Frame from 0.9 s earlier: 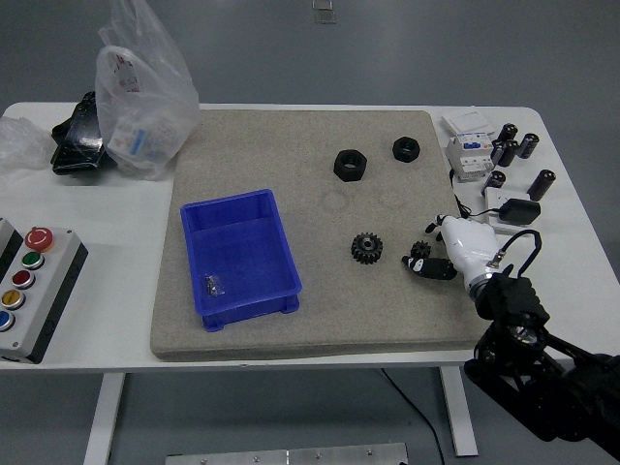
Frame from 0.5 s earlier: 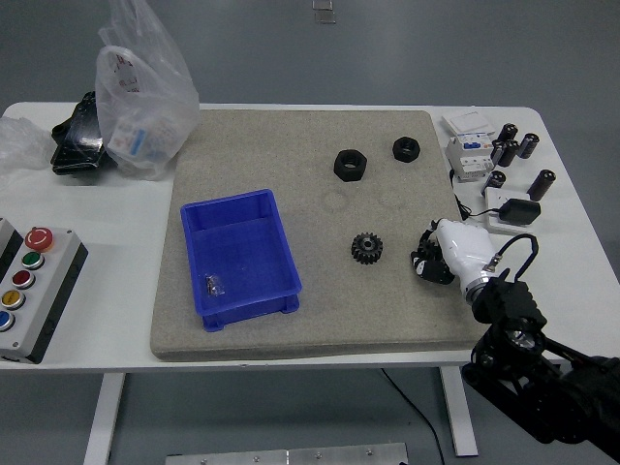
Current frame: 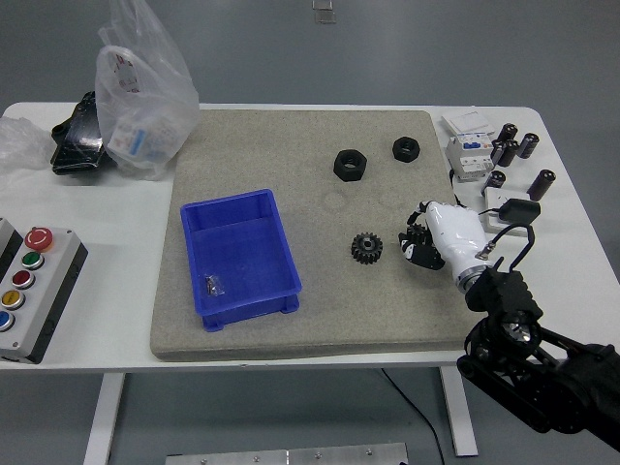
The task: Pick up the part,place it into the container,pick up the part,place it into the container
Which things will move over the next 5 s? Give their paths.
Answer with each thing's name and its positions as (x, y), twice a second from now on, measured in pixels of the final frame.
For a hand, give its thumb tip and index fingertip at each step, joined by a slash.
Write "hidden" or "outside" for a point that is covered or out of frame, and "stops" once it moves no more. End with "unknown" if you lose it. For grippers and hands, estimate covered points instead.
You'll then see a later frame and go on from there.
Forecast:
small black gear: (417, 233) (329, 228) (269, 234) (241, 254) (238, 227) stops
large black gear: (367, 248) hidden hidden hidden (367, 248) (367, 248) (367, 247) (367, 243) (321, 216) (265, 222) (240, 240)
white and black robot hand: (402, 237)/(410, 222) (315, 235)/(320, 216) (257, 243)/(255, 212) (261, 252)/(251, 199) (316, 226)/(320, 175) (340, 240)/(358, 190) (354, 255)/(372, 217) (359, 257)/(369, 227) (316, 234)/(322, 199) (264, 241)/(261, 203) (250, 252)/(238, 209)

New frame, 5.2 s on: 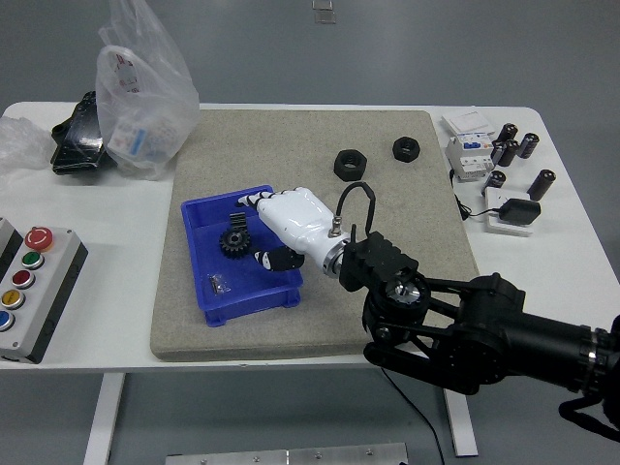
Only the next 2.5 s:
white and black robot hand: (251, 251)/(236, 203) (317, 178)/(322, 134) (405, 179)/(417, 148) (451, 180)/(463, 160) (484, 170)/(494, 151) (500, 165)/(507, 146)

